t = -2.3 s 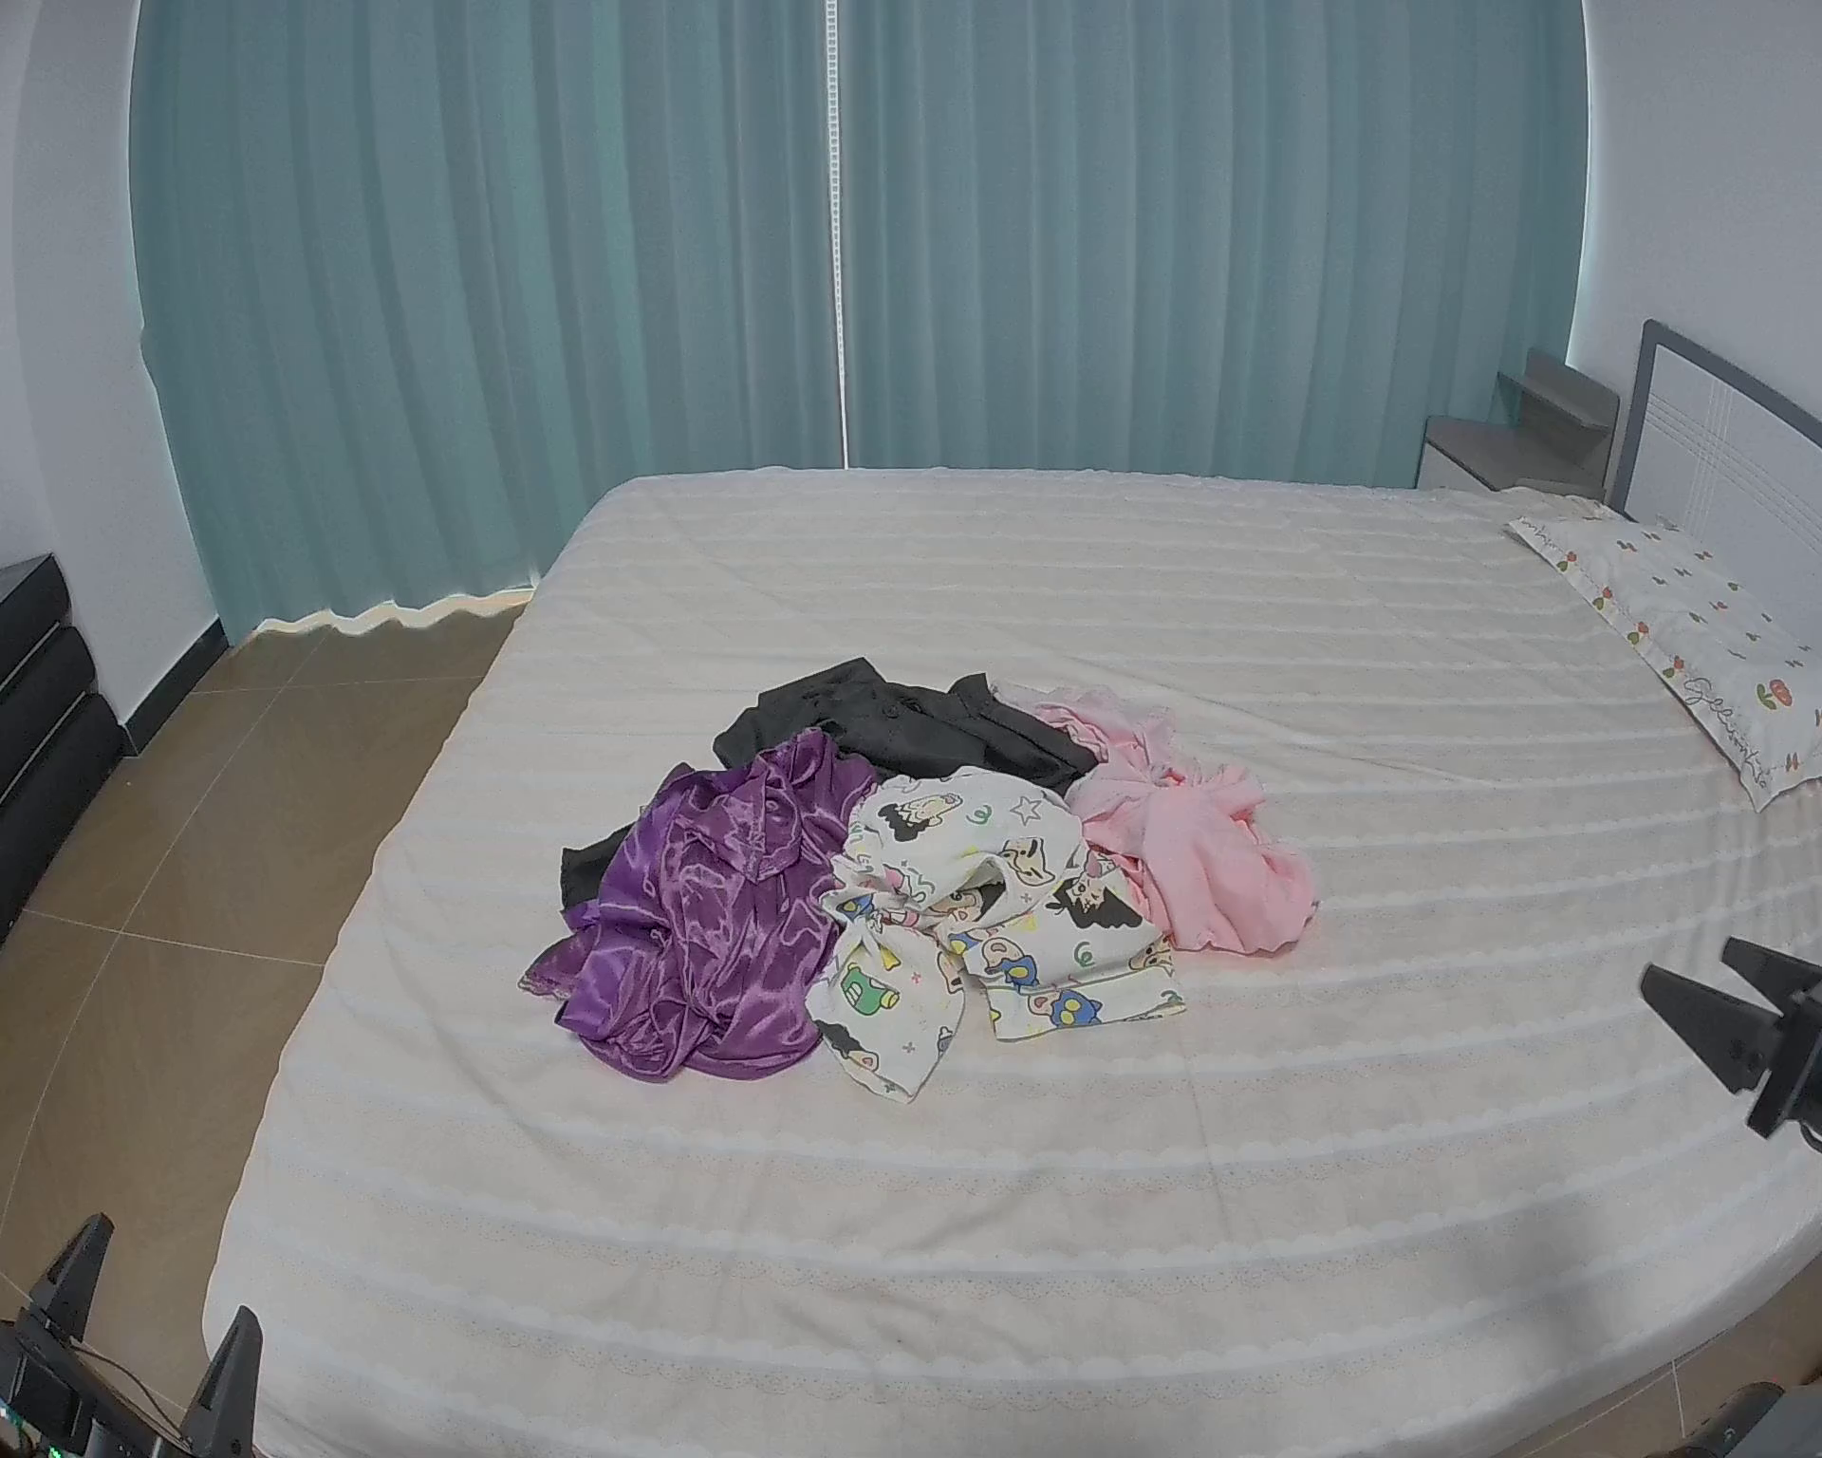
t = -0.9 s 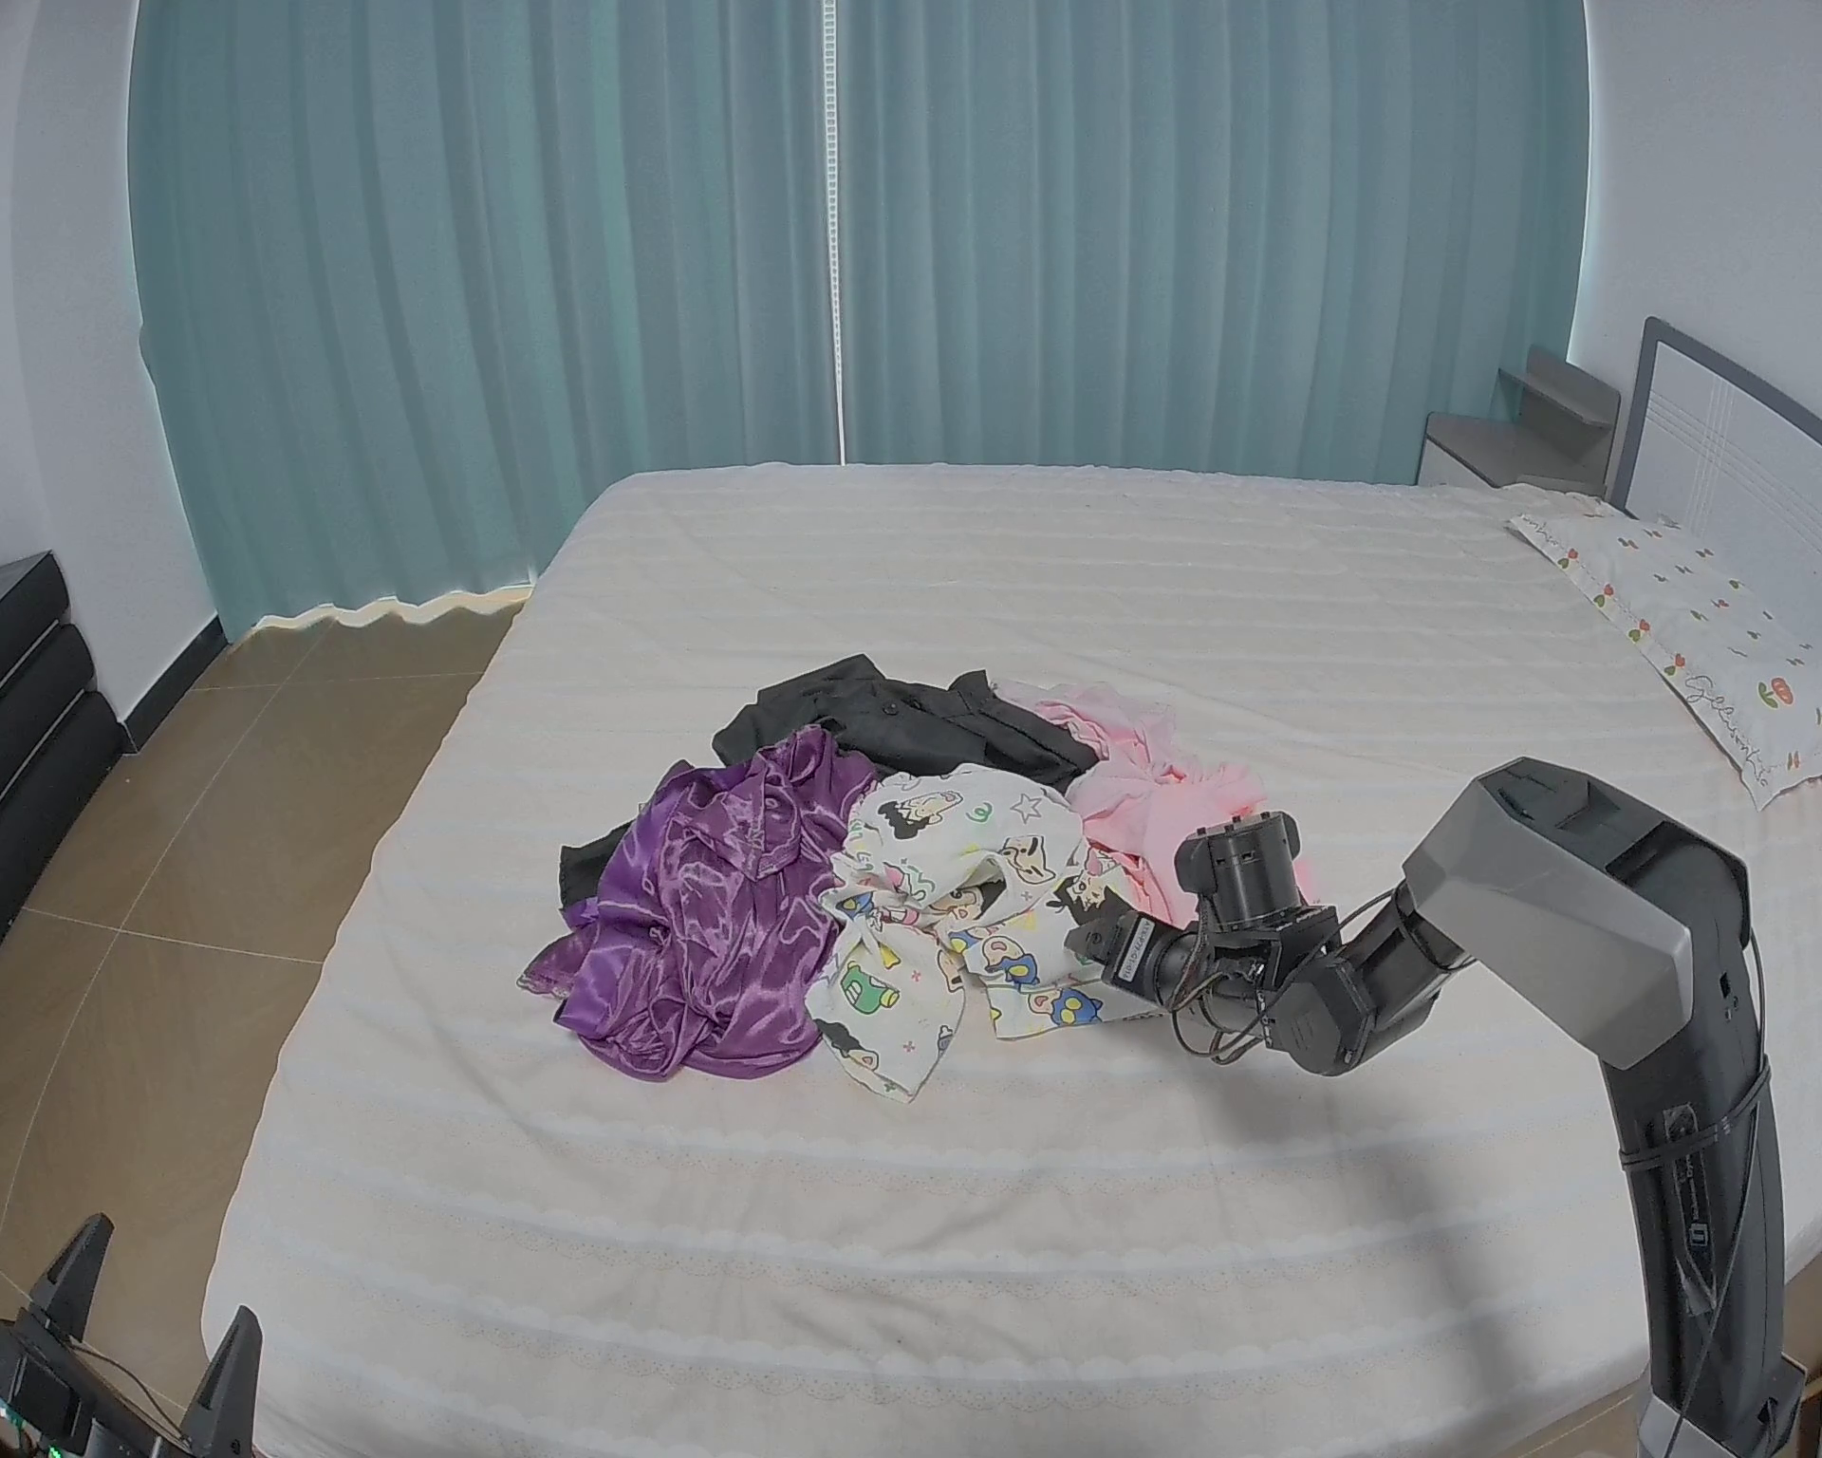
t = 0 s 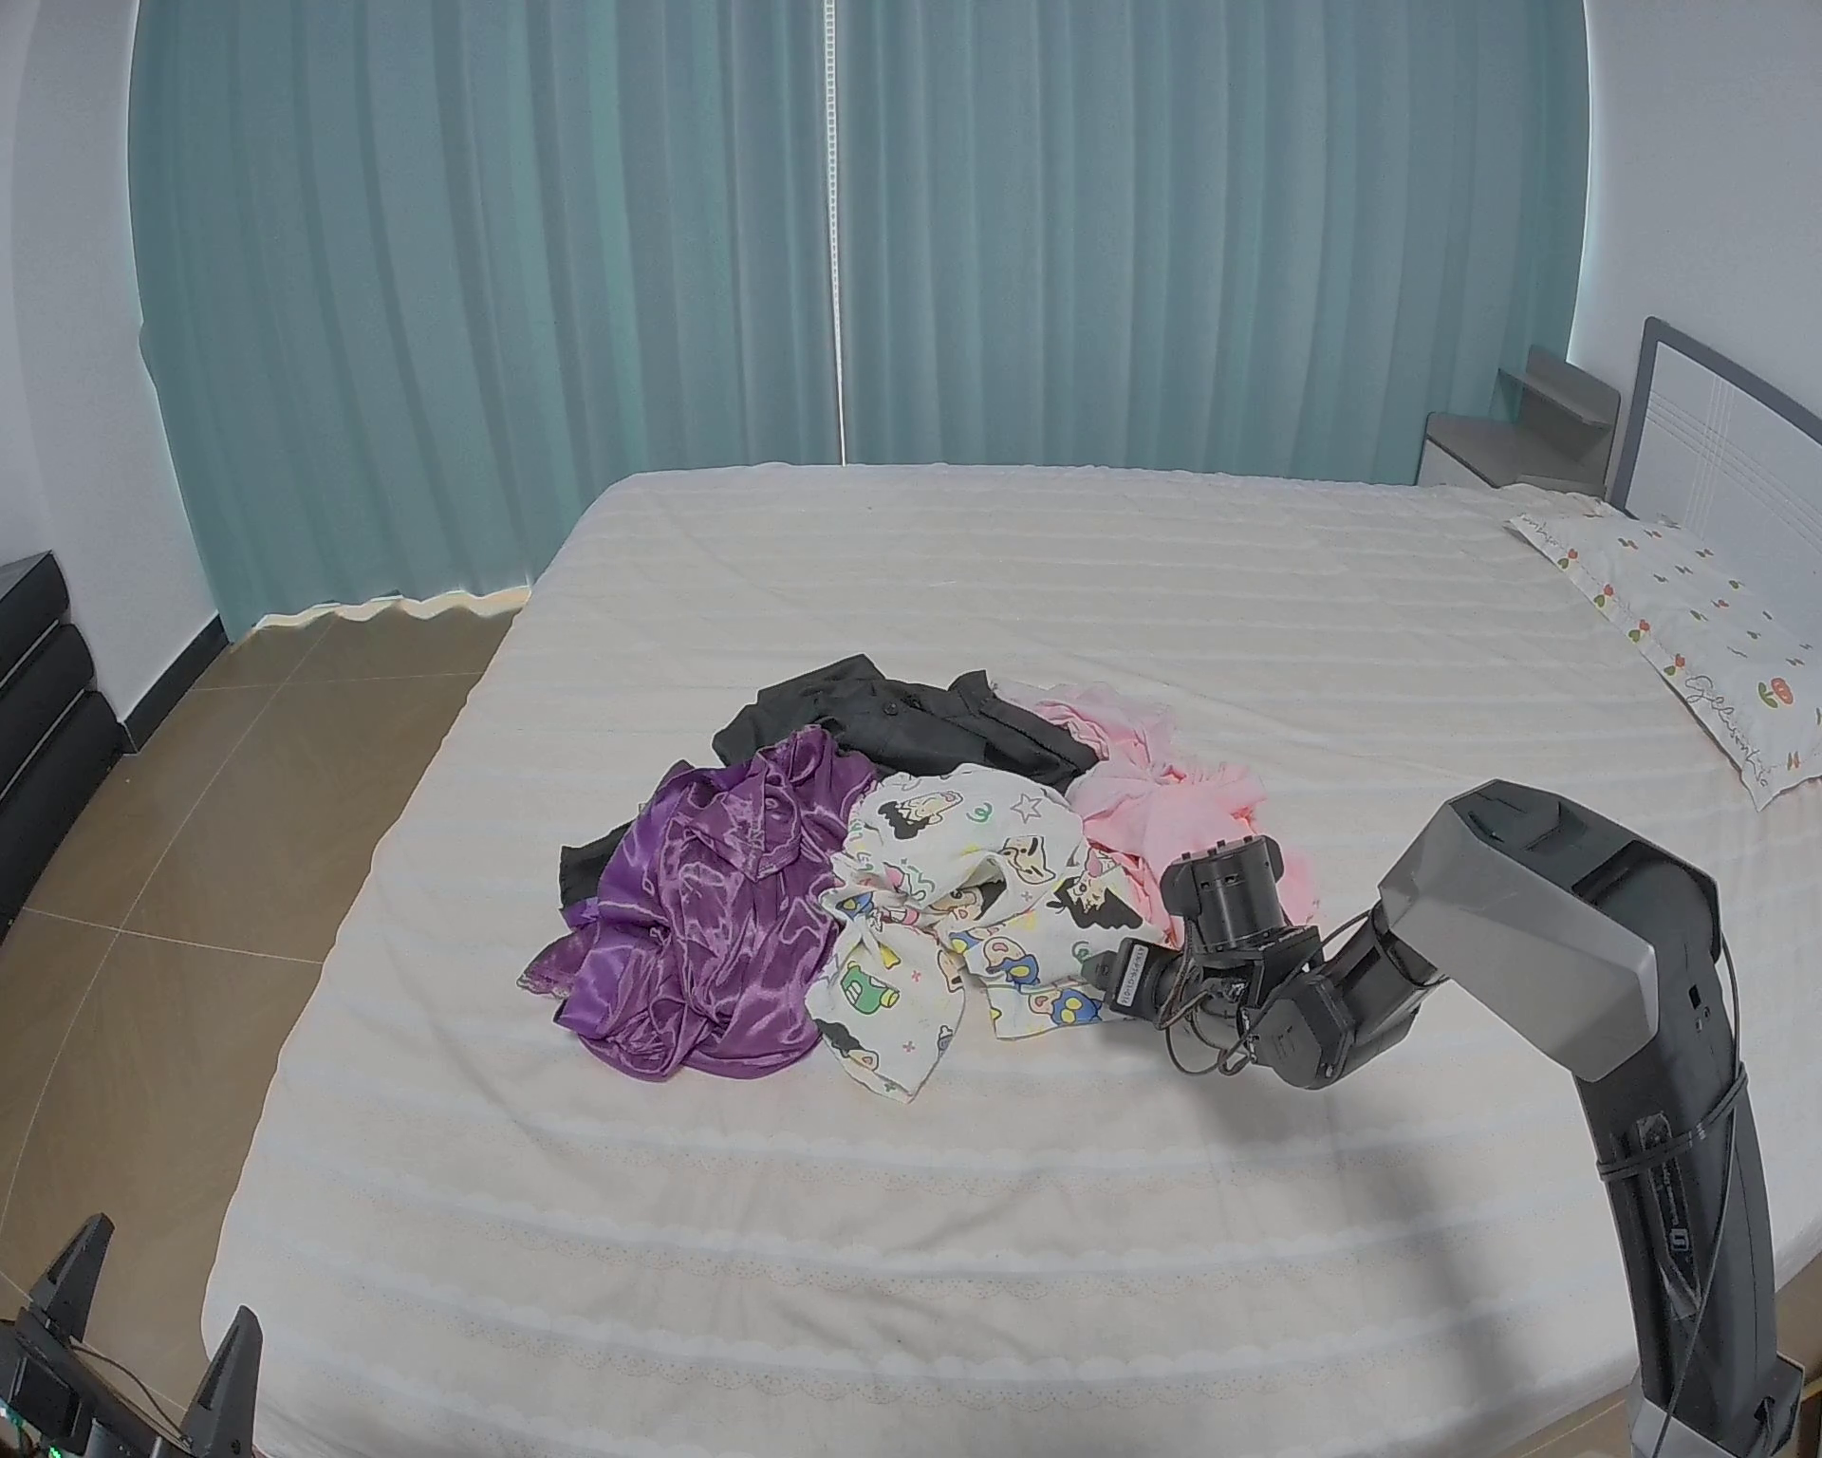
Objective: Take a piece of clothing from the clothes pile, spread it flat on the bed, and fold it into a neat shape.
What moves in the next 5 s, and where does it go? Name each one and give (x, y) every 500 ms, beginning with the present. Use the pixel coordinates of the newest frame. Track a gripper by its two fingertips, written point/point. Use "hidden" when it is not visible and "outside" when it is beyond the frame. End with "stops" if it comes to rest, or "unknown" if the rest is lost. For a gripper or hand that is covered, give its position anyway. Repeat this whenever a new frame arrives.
white cartoon-print shirt: (974, 911) (976, 915) (985, 924) (999, 940) (1019, 935) (1059, 903) (1130, 820) (1167, 701) (1120, 694) (1074, 688) (1049, 706)
robot's left gripper: (109, 1221)/(245, 1310) (109, 1221)/(245, 1309) (109, 1221)/(245, 1309) (108, 1218)/(246, 1311) (89, 1104)/(208, 1230) (368, 978)/(497, 1104) (743, 979)/(902, 1062) (930, 1113)/(1084, 1161) (995, 1182)/(1147, 1230) (1019, 1140)/(1175, 1177) (985, 1111)/(1138, 1140)
robot's right gripper: (1099, 970)/(1172, 991) (1138, 1006)/(1144, 1007) (1175, 1049)/(1181, 1050) (1236, 1084)/(1241, 1084) (1249, 932)/(1253, 932) (1260, 673)/(1264, 676) (1260, 374)/(1263, 382) (1230, 118)/(1234, 129) (1182, 171)/(1187, 180) (1101, 133)/(1107, 144) (983, 132)/(990, 143)

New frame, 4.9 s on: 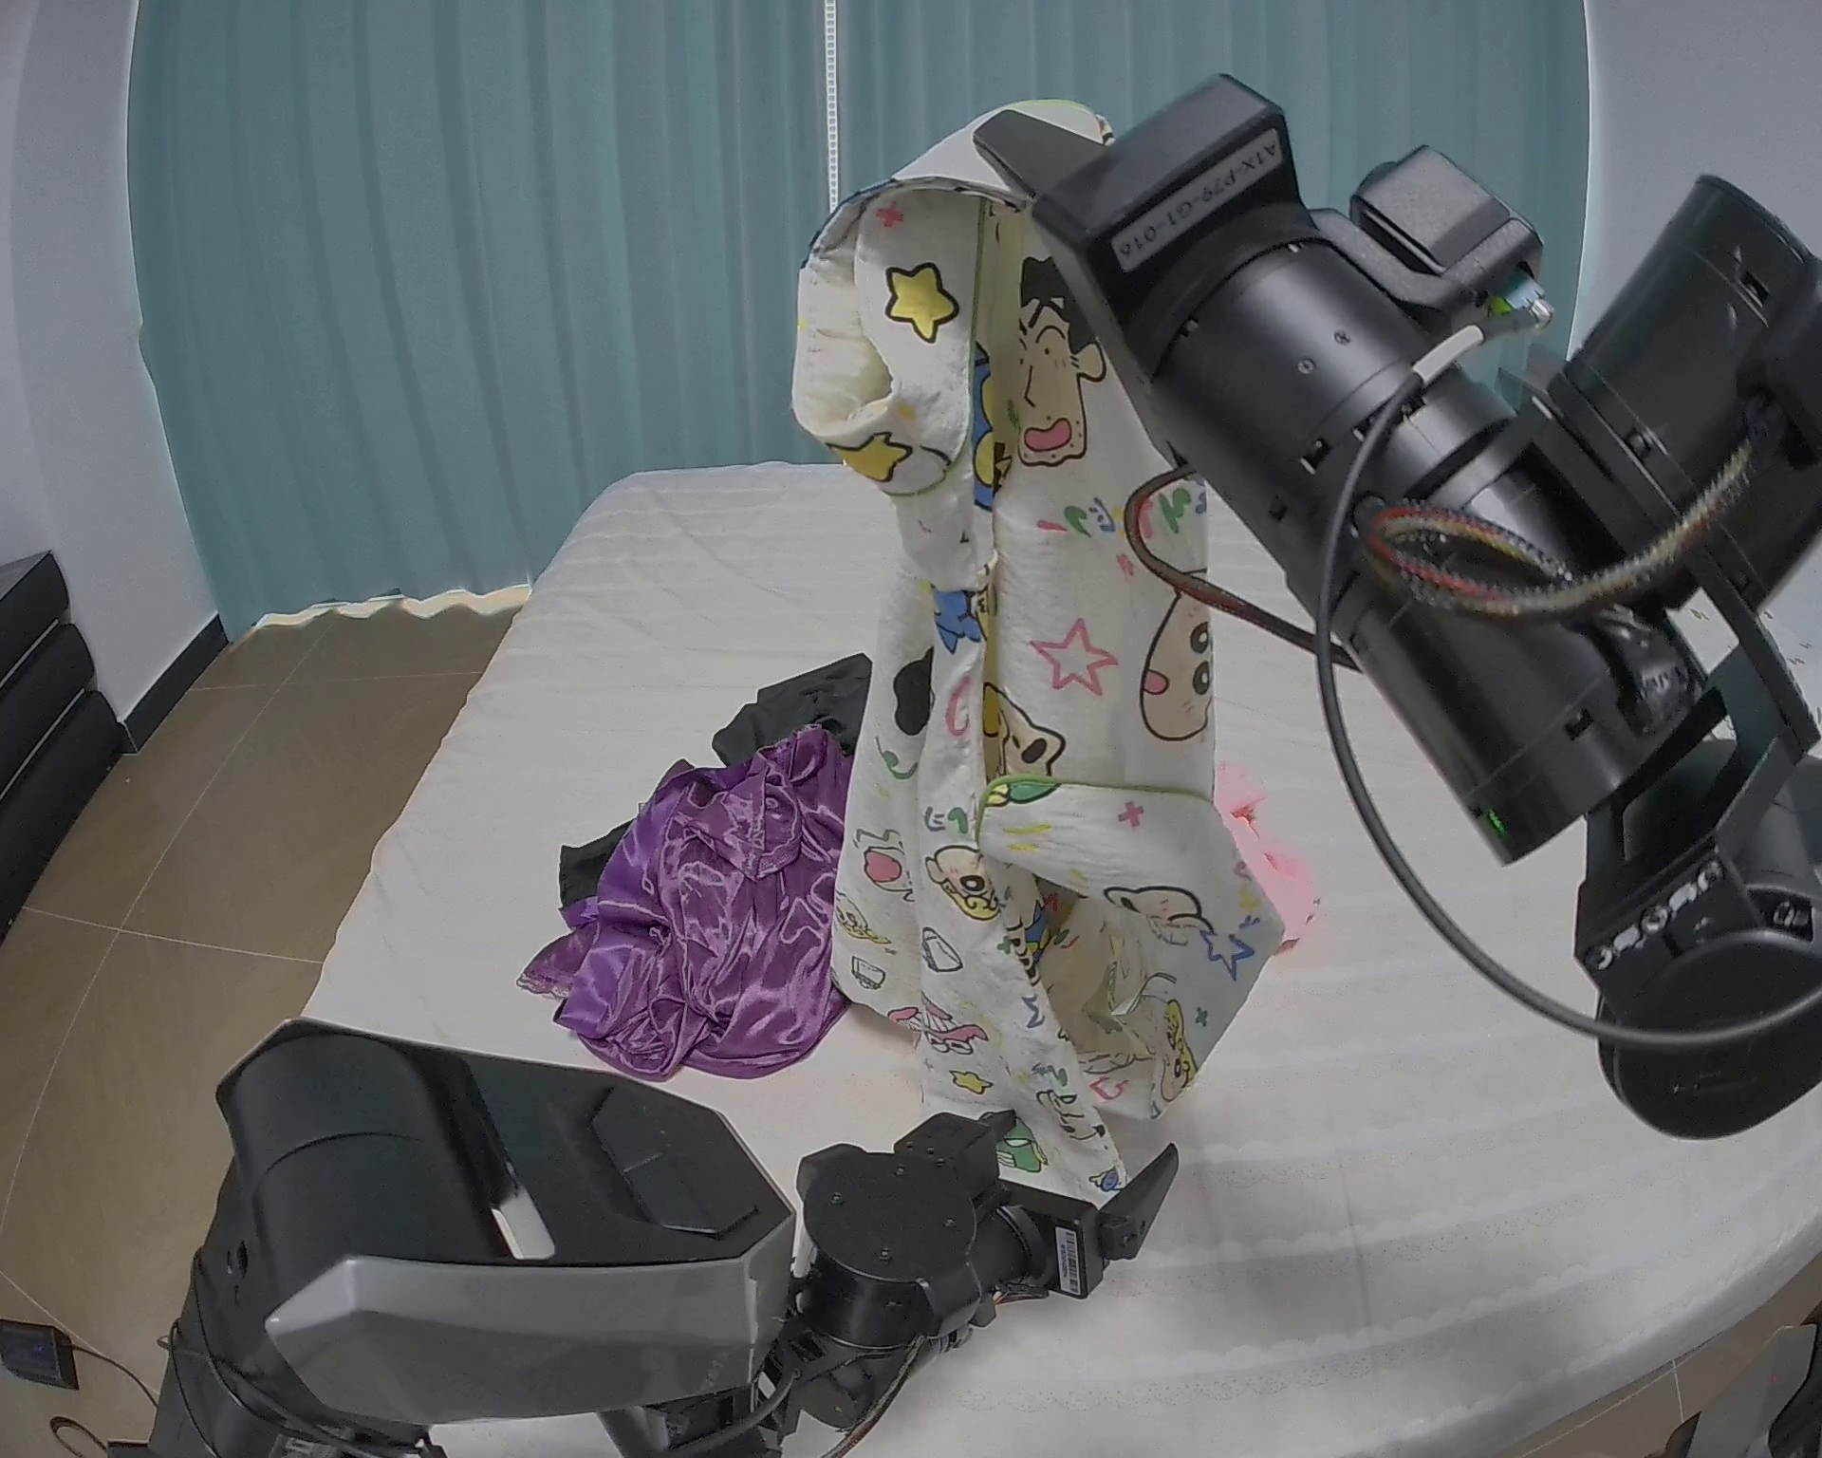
white cartoon-print shirt: (1036, 684) (1099, 798) (1163, 910) (1134, 878) (1053, 820) (1052, 835) (1096, 883) (1096, 911) (1088, 920) (1068, 923) (1073, 925)
robot's left gripper: (999, 1115)/(1153, 1145) (986, 1106)/(1056, 1116) (899, 1047)/(905, 1047) (699, 663)/(707, 661) (590, 451)/(598, 448) (623, 663)/(630, 660) (639, 698)/(645, 695) (633, 672)/(639, 668) (651, 663)/(658, 659) (668, 648)/(676, 645) (678, 640)/(685, 637)
robot's right gripper: (988, 130)/(995, 141) (1026, 127)/(1033, 138) (1315, 479)/(1320, 485) (1457, 576)/(1461, 581) (1531, 377)/(1534, 383) (1467, 552)/(1471, 558) (1529, 535)/(1531, 542) (1586, 509)/(1587, 517) (1590, 506)/(1591, 514) (1599, 490)/(1601, 497) (1616, 480)/(1618, 488)

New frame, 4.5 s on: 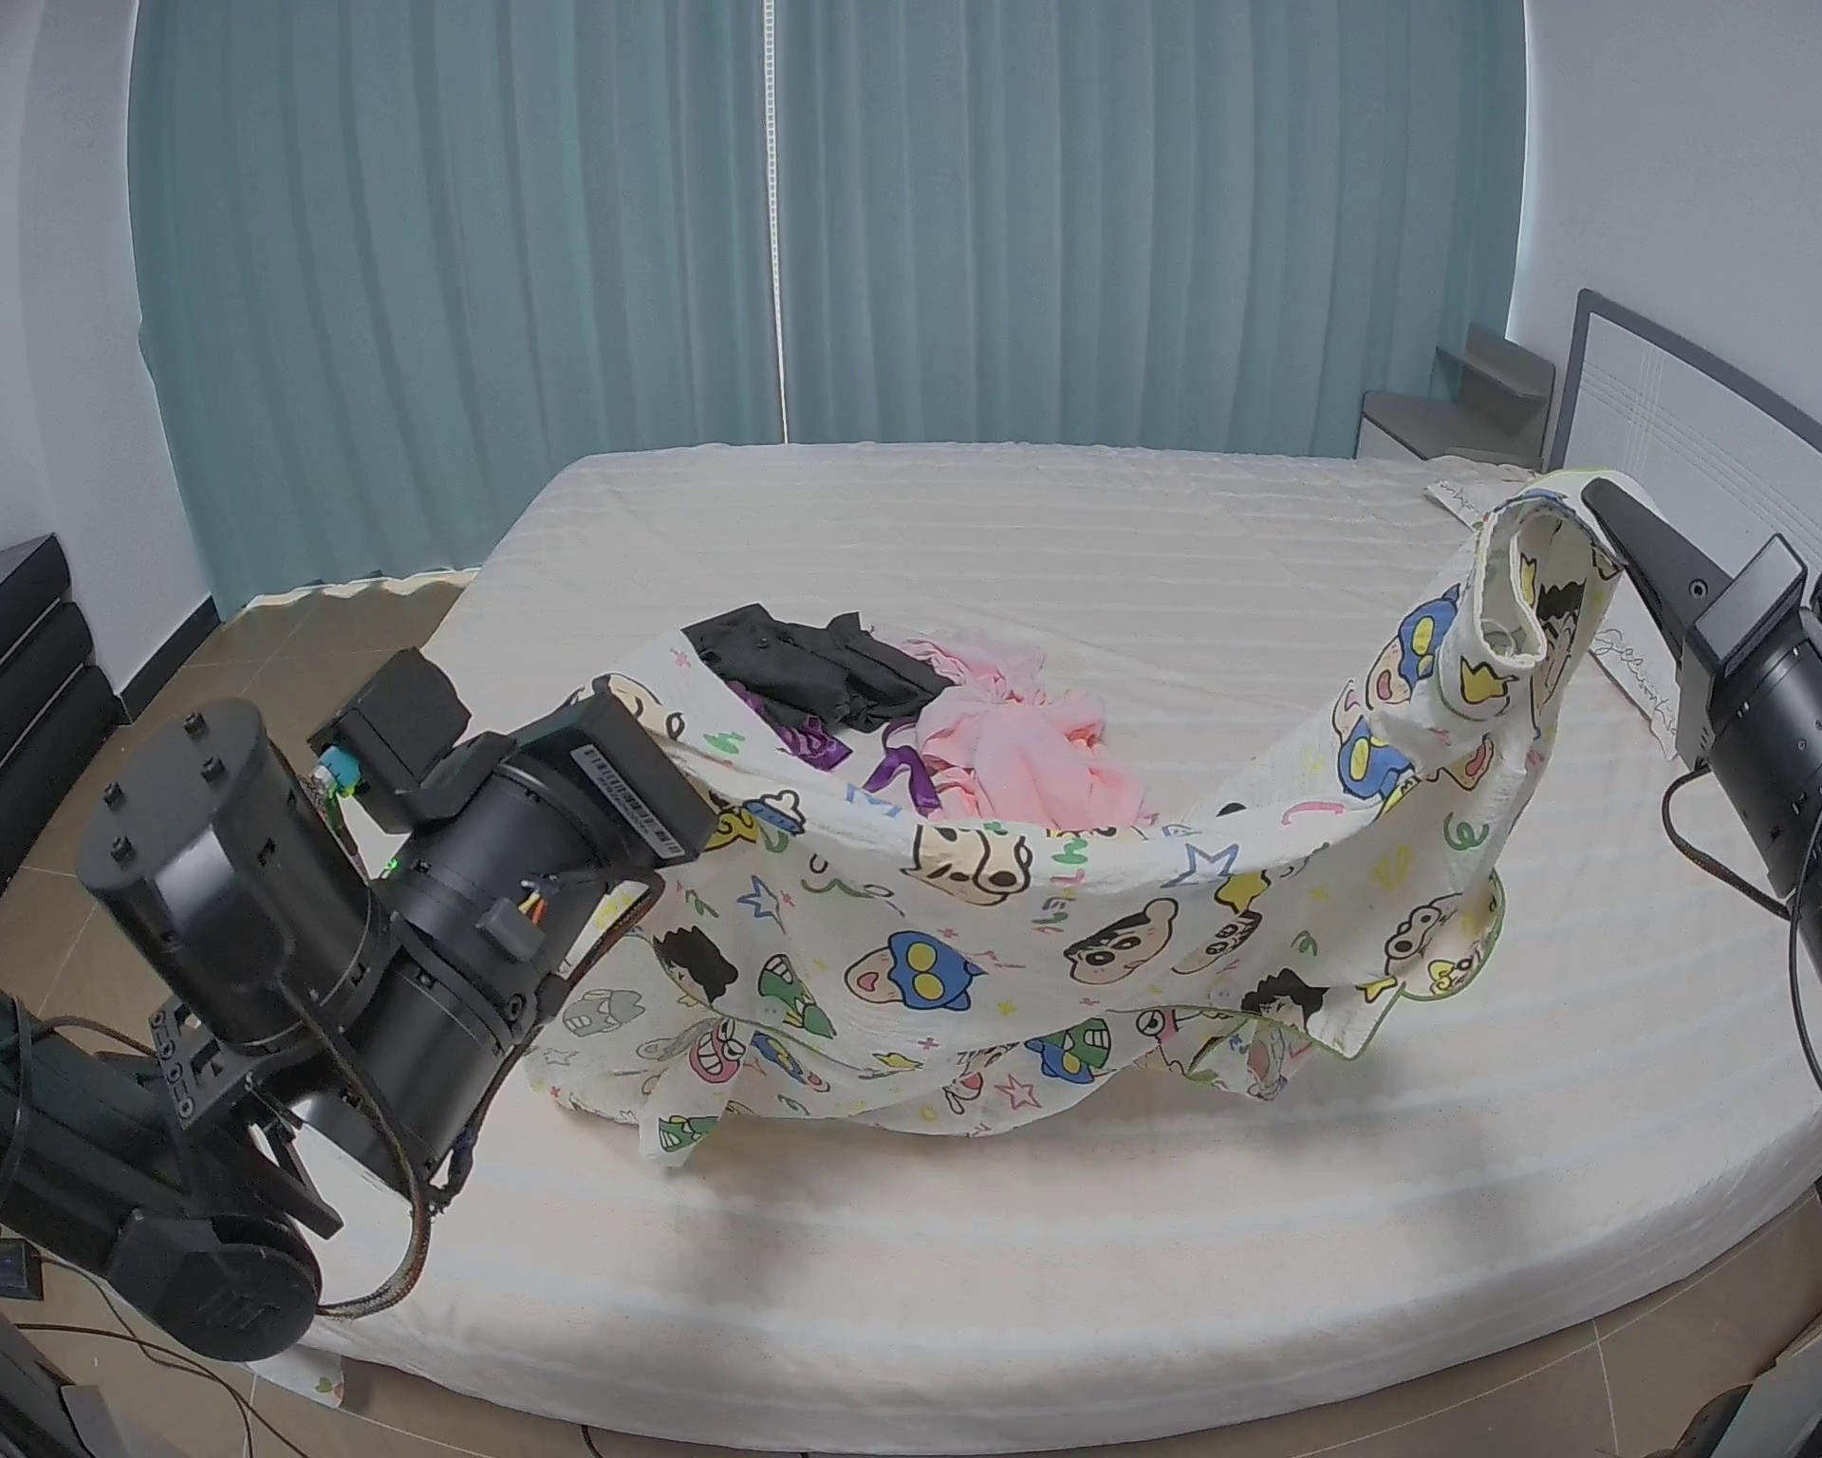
white cartoon-print shirt: (1068, 923) (1073, 925) (1079, 927) (1084, 933) (1097, 924) (1099, 927) (1085, 983) (1092, 1020) (1088, 1042) (1067, 1064) (1044, 1113)
robot's left gripper: (668, 648)/(676, 645) (678, 640)/(685, 637) (692, 622)/(700, 619) (696, 635)/(703, 632) (638, 648)/(646, 645) (391, 507)/(398, 504) (329, 587)/(335, 585) (439, 767)/(447, 767) (571, 689)/(579, 687) (695, 731)/(702, 730) (772, 798)/(778, 798)
robot's right gripper: (1599, 490)/(1601, 497) (1616, 480)/(1618, 488) (1652, 464)/(1653, 472) (1675, 462)/(1676, 469) (1752, 513)/(1751, 520) outside outside outside (1715, 550)/(1715, 554) (1567, 575)/(1570, 578) (1436, 678)/(1440, 680)

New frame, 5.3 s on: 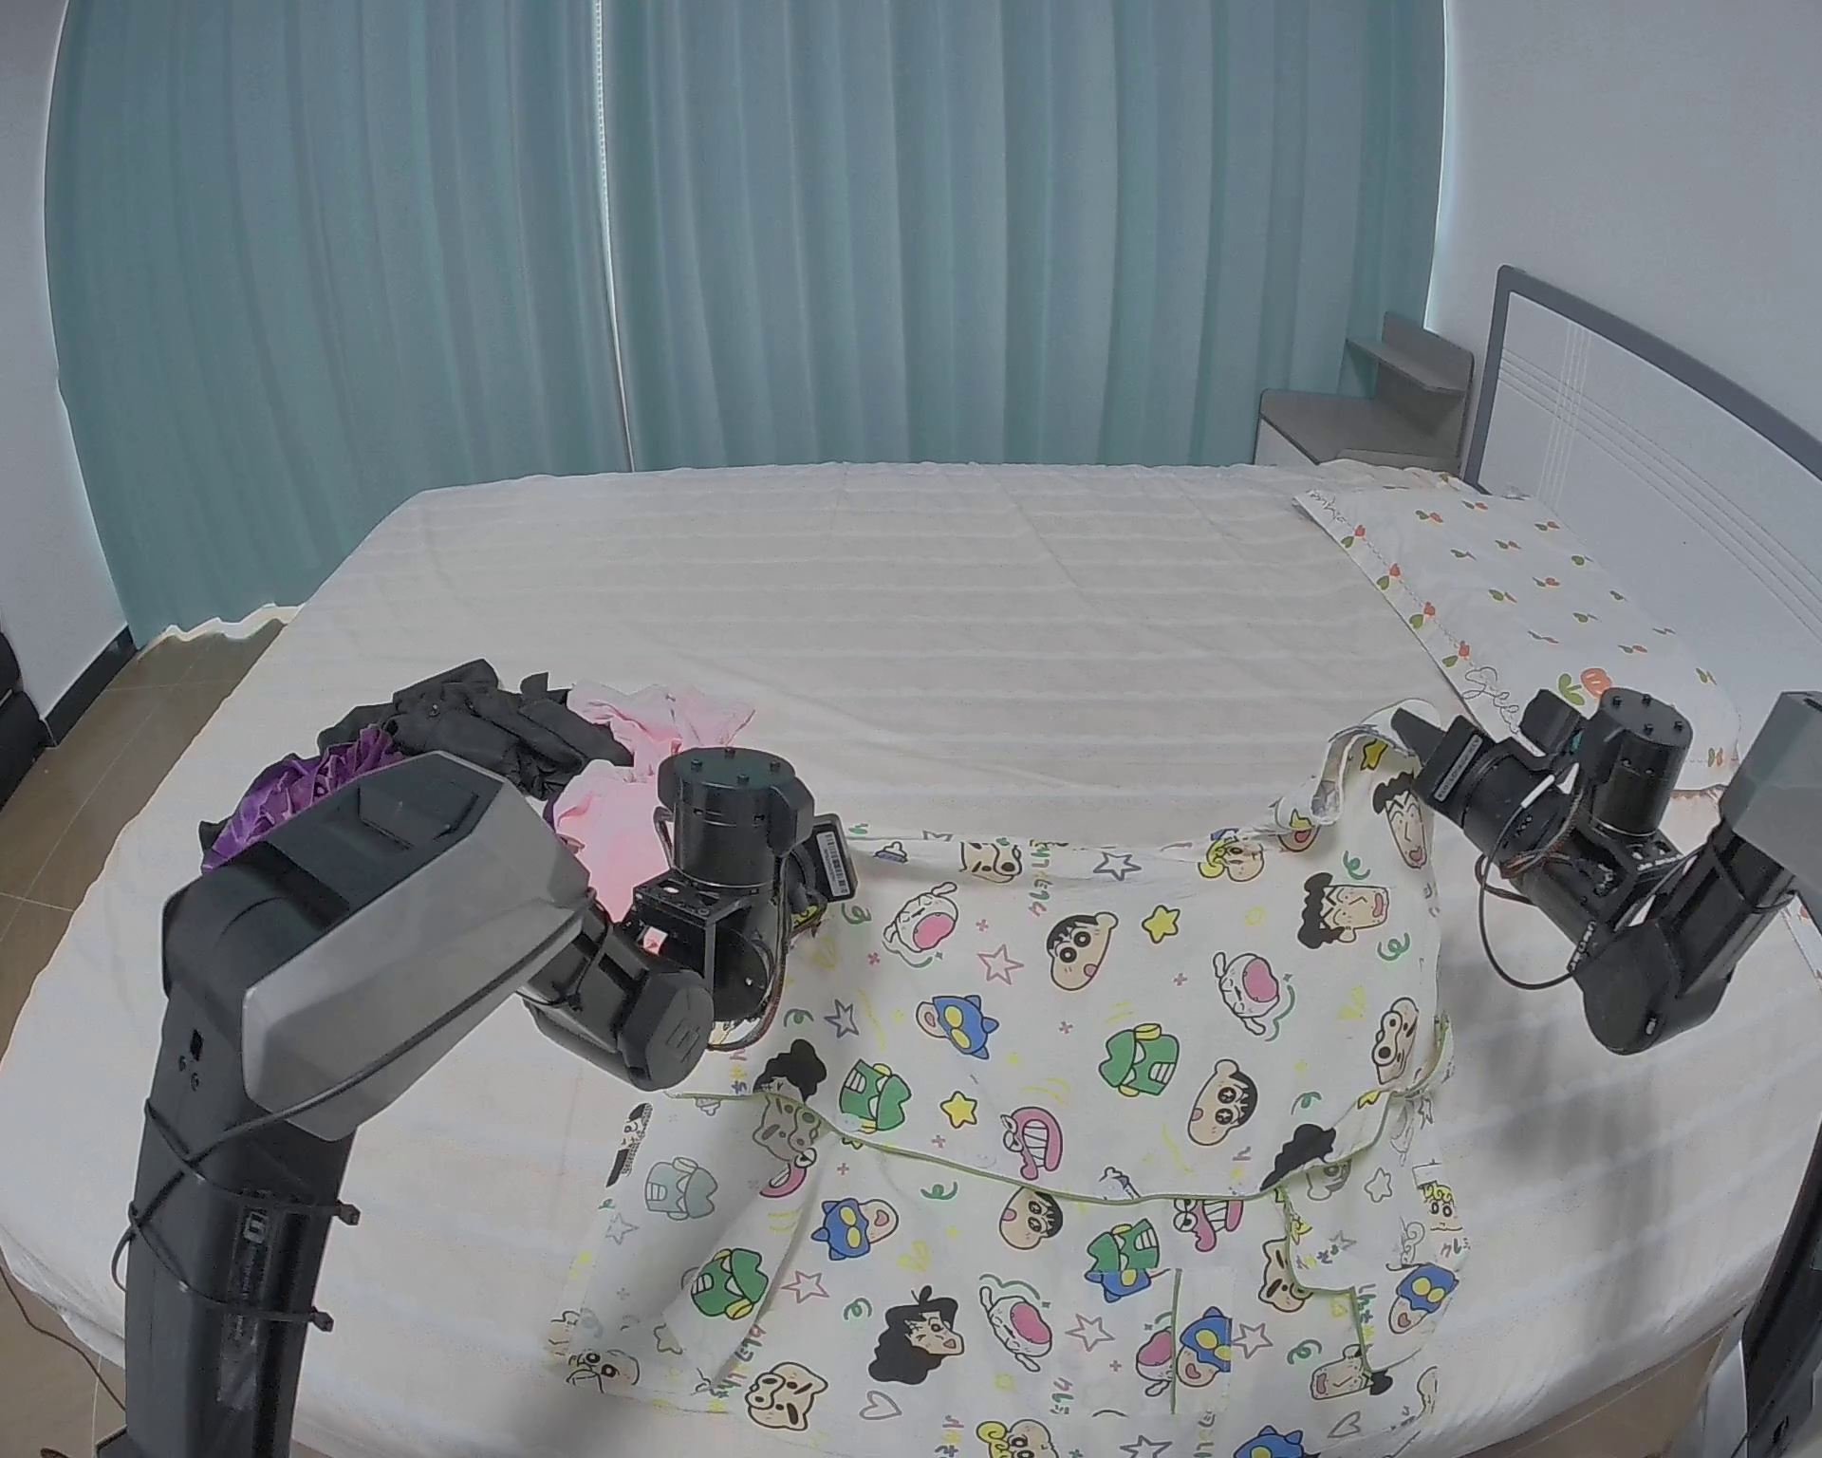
white cartoon-print shirt: (1031, 1139) (1019, 1158) (1011, 1173) (1011, 1173) (1011, 1173) (1011, 1173) (1012, 1173) (1032, 1170) (1077, 1159) (1104, 1151) (1104, 1151)
robot's left gripper: (774, 829)/(779, 828) (667, 848)/(778, 818) (607, 838)/(713, 798) (600, 895)/(709, 838) (632, 931)/(740, 859) (634, 930)/(742, 857) (642, 933)/(752, 861) (636, 933)/(749, 863) (654, 980)/(774, 920) (696, 1120)/(827, 1082) (727, 1244)/(863, 1207)
robot's right gripper: (1395, 722)/(1398, 725) (1328, 705)/(1392, 770) (1390, 794)/(1450, 861) (1450, 997)/(1517, 1040) (1417, 1134)/(1509, 1123) (1371, 1158)/(1471, 1128) (1413, 1144)/(1419, 1142) (1455, 1121)/(1461, 1120) (1534, 1059)/(1538, 1058) (1495, 1050)/(1581, 1047) (1499, 1054)/(1579, 1072)

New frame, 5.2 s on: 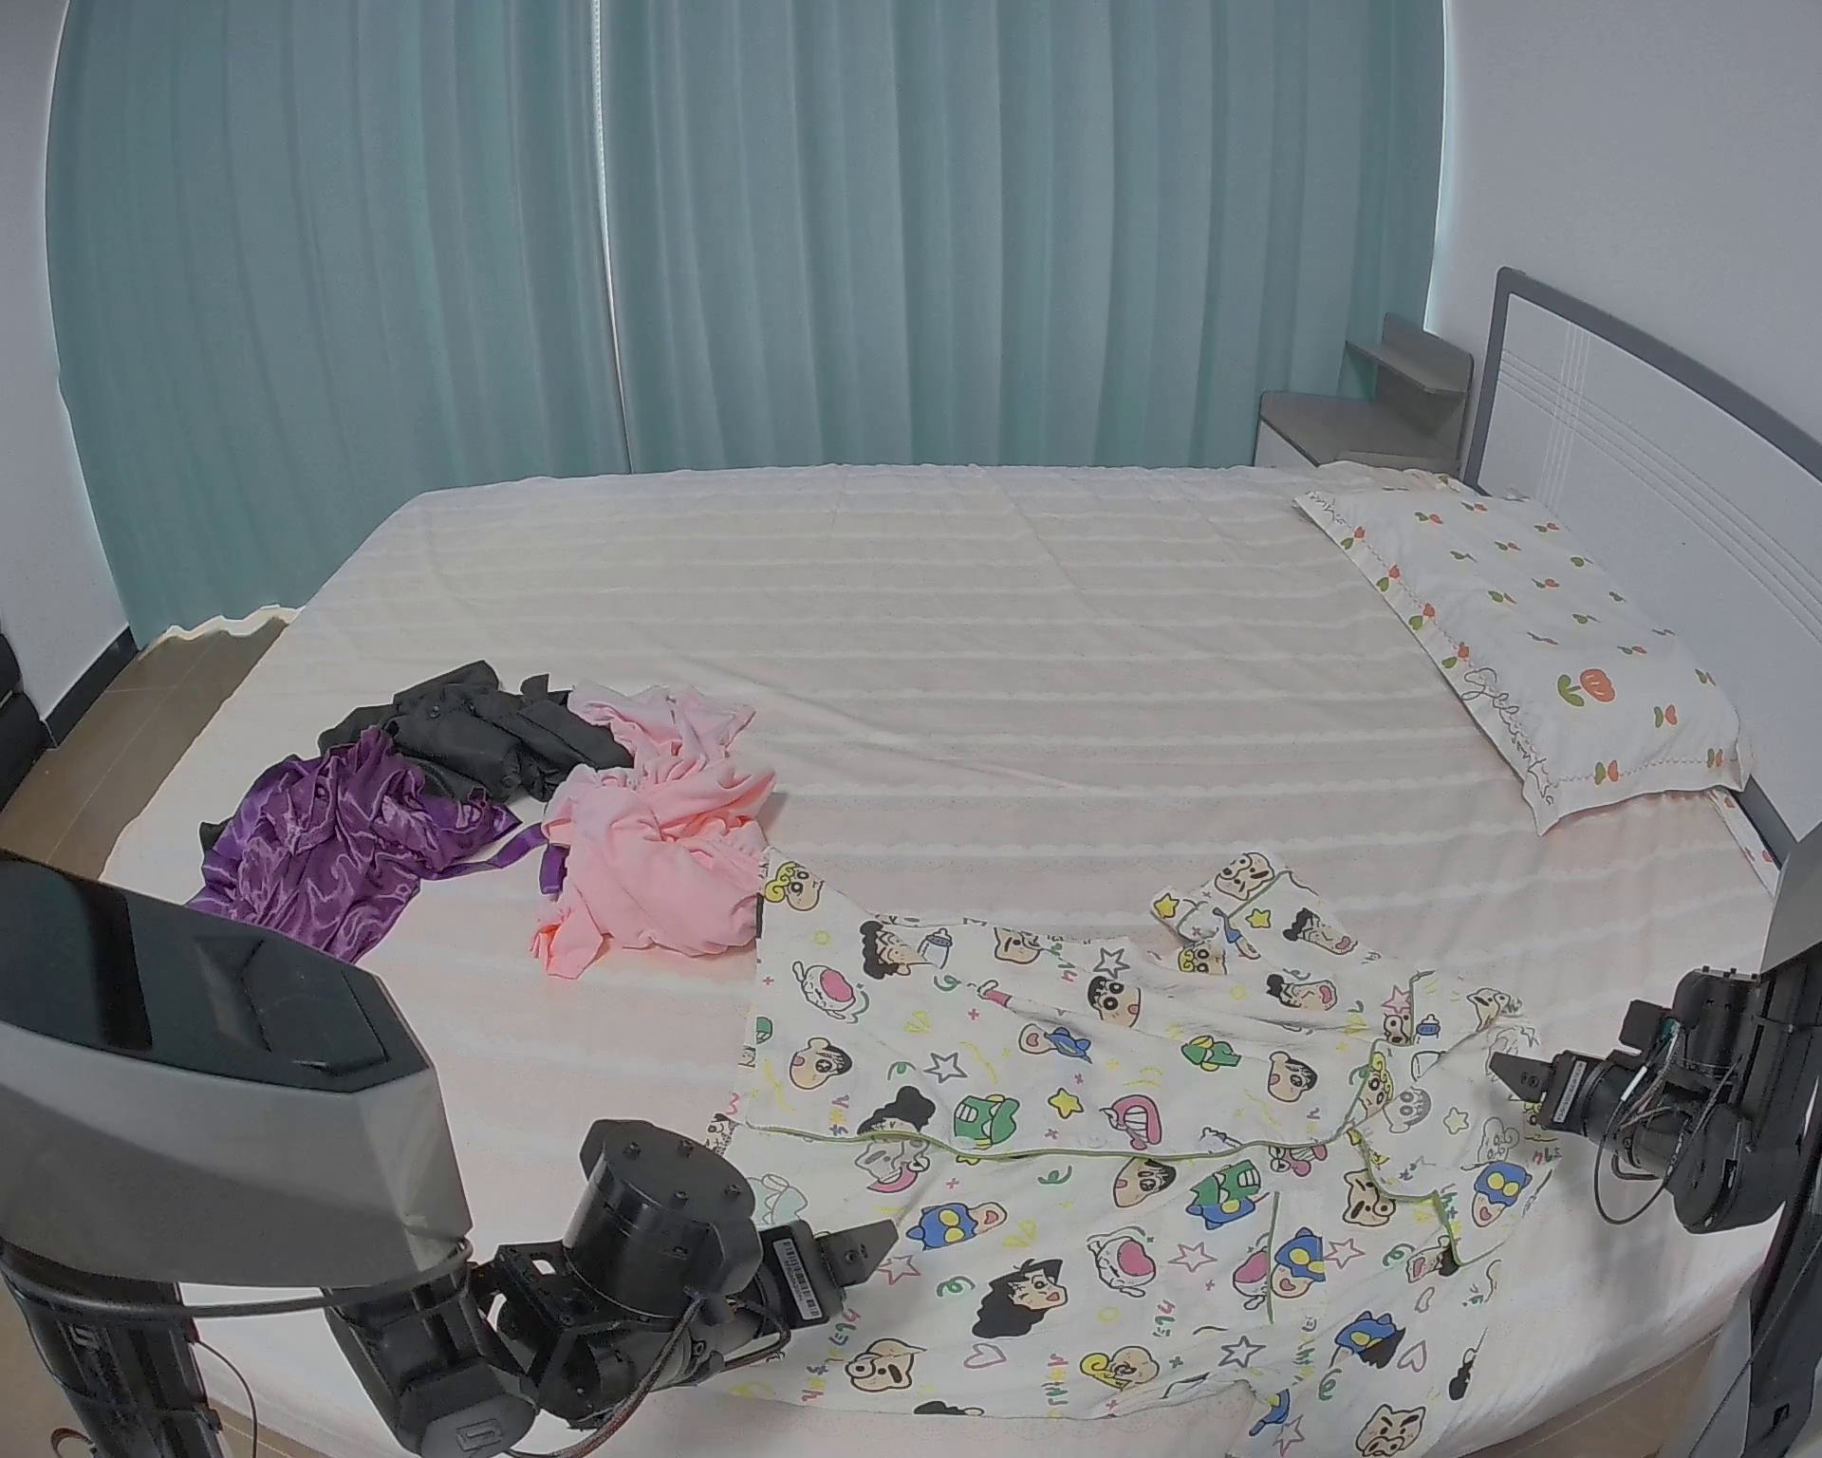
white cartoon-print shirt: (1104, 1151) (1104, 1151) (1104, 1151) (1104, 1151) (1099, 1151) (1096, 1151) (1095, 1145) (1093, 1140) (1096, 1082) (1099, 1025) (1097, 1022)
robot's left gripper: (744, 1264)/(882, 1230) (750, 1286)/(889, 1256) (758, 1299)/(896, 1268) (793, 1242)/(799, 1240) (745, 1125)/(750, 1123) (703, 1100)/(724, 1095) (618, 1114)/(737, 1078) (613, 1185)/(728, 1139) (634, 1245)/(753, 1211) (652, 1244)/(768, 1203) (679, 1174)/(793, 1132)
robot's right gripper: (1499, 1058)/(1578, 1076) (1505, 1054)/(1582, 1075) (1502, 1059)/(1580, 1079) (1504, 1057)/(1583, 1077) (1508, 1061)/(1587, 1079) (1511, 1057)/(1590, 1076) (1517, 1072)/(1596, 1091) (1534, 1075)/(1610, 1097) (1482, 1238)/(1560, 1228) (1444, 1292)/(1523, 1264) (1408, 1293)/(1490, 1253)

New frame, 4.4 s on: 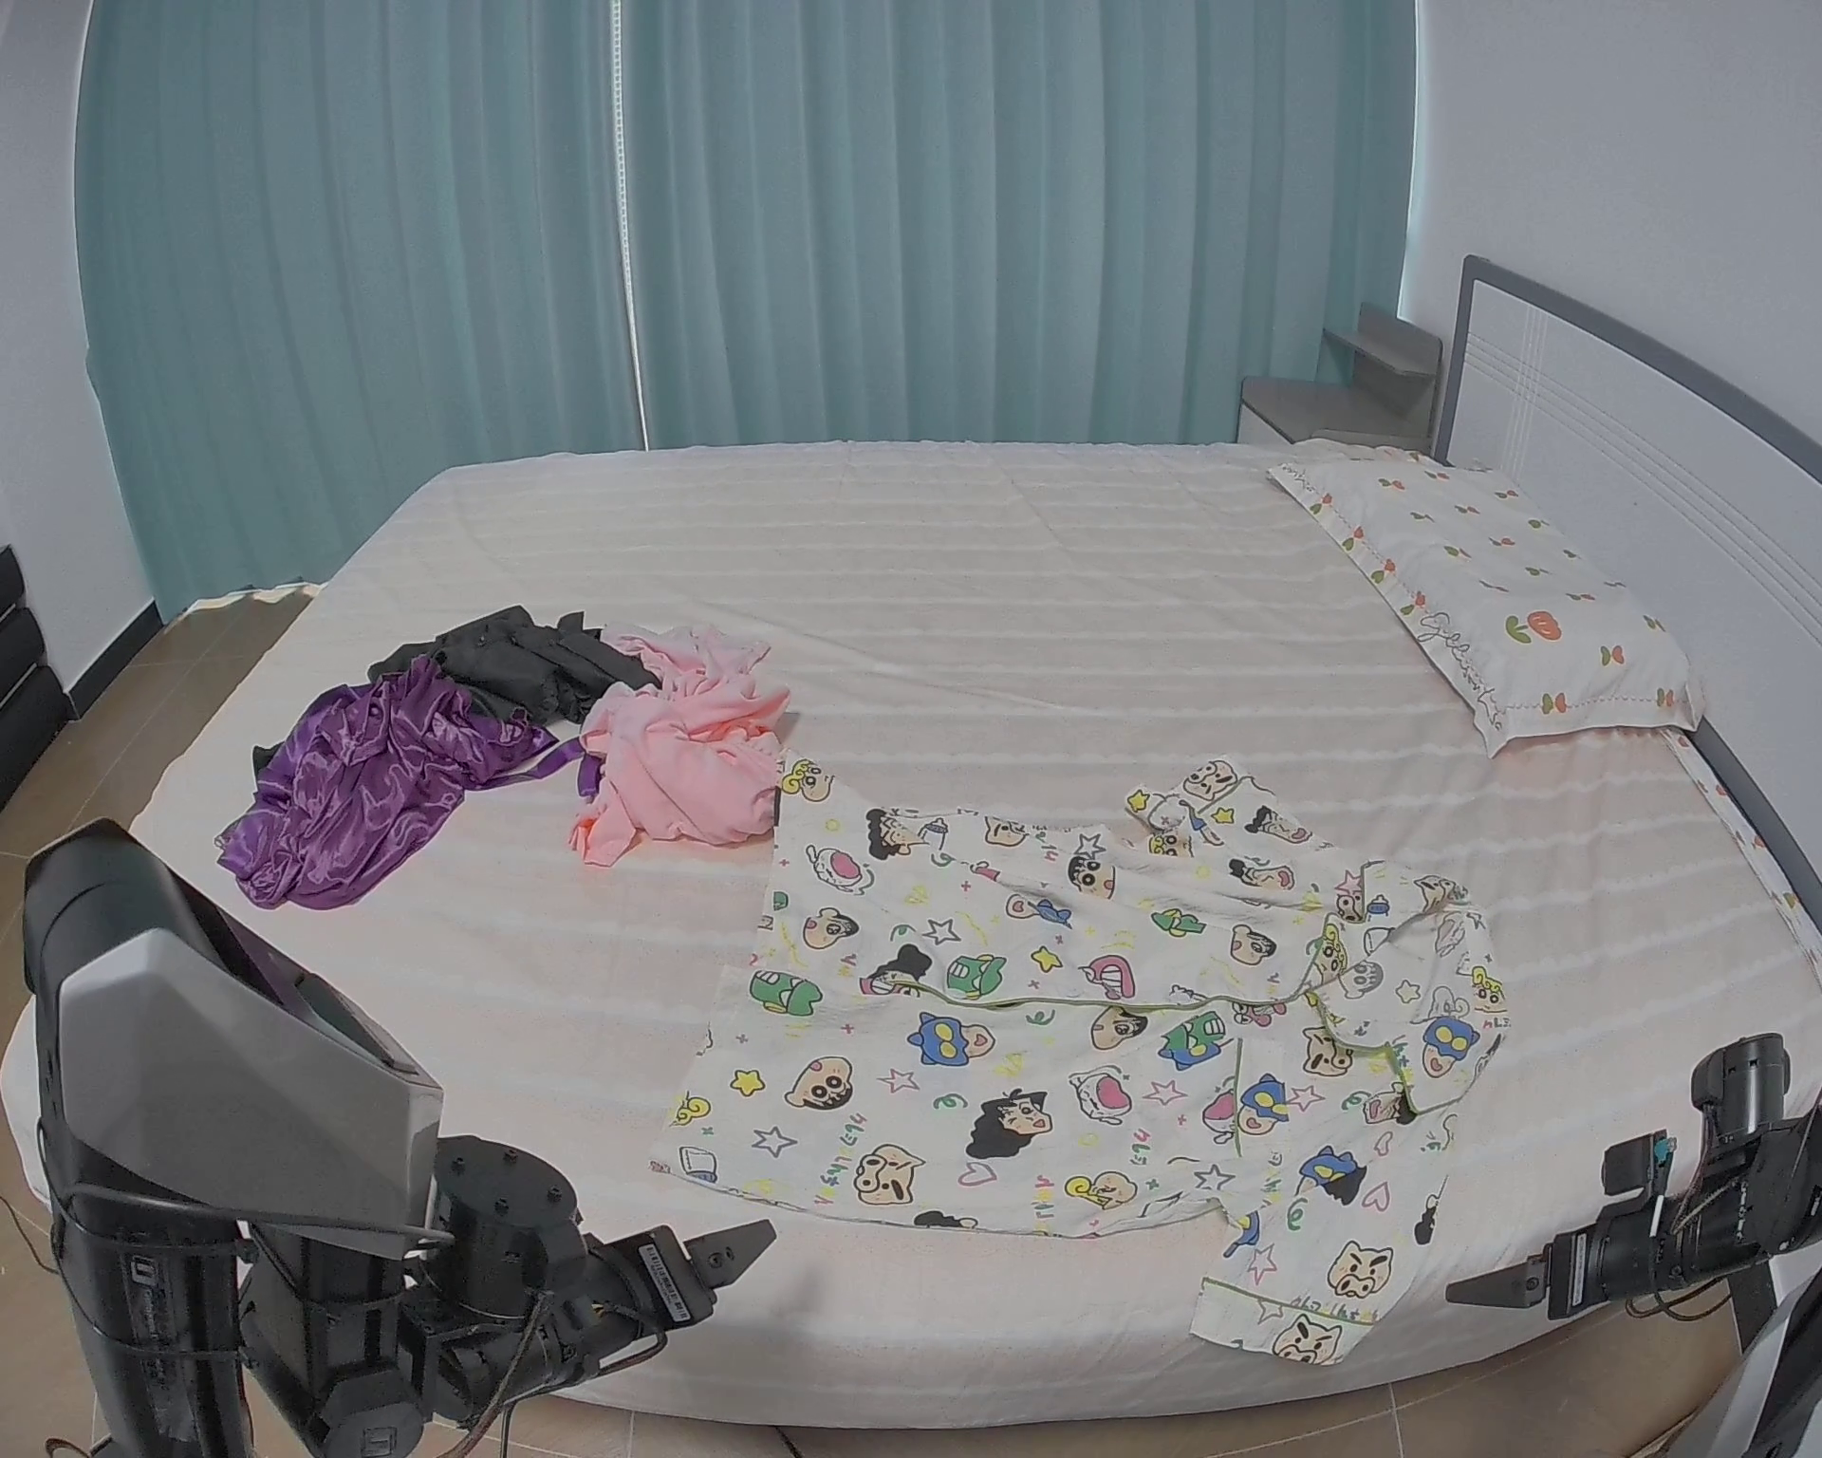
robot's left gripper: (645, 1259)/(763, 1221) (679, 1183)/(793, 1141) (698, 1143)/(810, 1100) (753, 1114)/(758, 1112) (749, 1116)/(754, 1114) (739, 1126)/(744, 1124) (721, 1155)/(727, 1153) (736, 1115)/(741, 1113) (730, 1089)/(736, 1087) stops
robot's right gripper: (1449, 1290)/(1528, 1264) (1419, 1287)/(1500, 1248) (1362, 1324)/(1449, 1275) (1309, 1300)/(1408, 1257) (1312, 1313)/(1382, 1285) (1382, 1307)/(1387, 1305) (1446, 1299)/(1451, 1296) (1353, 1322)/(1450, 1267) (1327, 1291)/(1396, 1258) (1388, 1219)/(1392, 1217) (1418, 1129)/(1428, 1126)

